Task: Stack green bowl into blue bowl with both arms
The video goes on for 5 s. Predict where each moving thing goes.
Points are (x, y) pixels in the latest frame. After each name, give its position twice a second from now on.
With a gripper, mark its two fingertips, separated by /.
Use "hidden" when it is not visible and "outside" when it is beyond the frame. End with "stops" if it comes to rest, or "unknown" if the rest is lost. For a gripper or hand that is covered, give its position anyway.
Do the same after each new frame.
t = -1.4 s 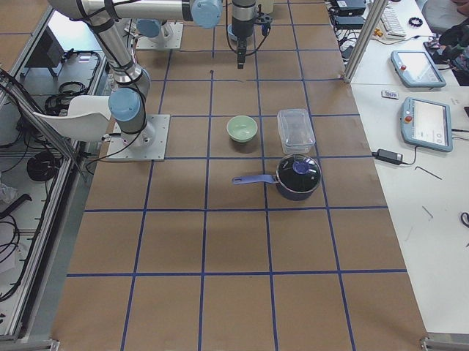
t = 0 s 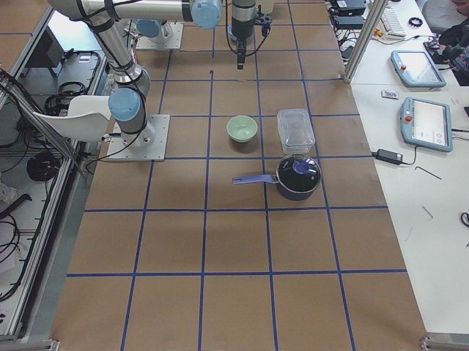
left gripper: outside outside outside outside outside outside outside (239, 27)/(239, 24) (240, 26)/(240, 24) (242, 26)/(242, 25) (242, 38)/(242, 36)
right gripper: (240, 69)/(240, 65) (240, 69)/(240, 65) (240, 69)/(240, 65) (240, 69)/(240, 65) (240, 69)/(240, 65) (248, 77)/(248, 72) (250, 96)/(250, 91) (249, 115)/(250, 110) (245, 121)/(246, 115) (242, 126)/(243, 120) (243, 124)/(243, 119)

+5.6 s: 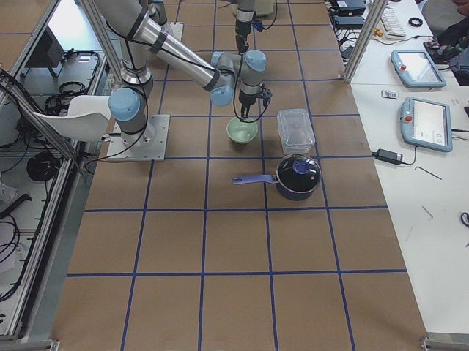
green bowl: (242, 130) (248, 124) (252, 112) (253, 95) (255, 78) (251, 75) (246, 71) (242, 69) (241, 71) stops
left gripper: (242, 53)/(242, 52) (240, 65)/(240, 63) (244, 66)/(244, 63) (252, 59)/(252, 56) (261, 53)/(261, 48) outside outside outside outside outside outside
right gripper: (244, 121)/(244, 118) (250, 116)/(250, 113) (253, 104)/(253, 101) (255, 87)/(255, 85) (257, 71)/(257, 68) (253, 68)/(253, 66) (248, 65)/(248, 62) (247, 64)/(247, 60) (252, 65)/(253, 61) (258, 67)/(258, 62) (258, 68)/(259, 63)

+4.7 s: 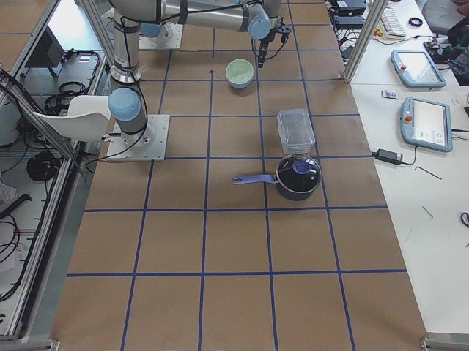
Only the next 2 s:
right gripper: (260, 68)/(261, 63) (256, 68)/(257, 63) (252, 68)/(253, 63) (250, 67)/(250, 62) (248, 66)/(249, 61)

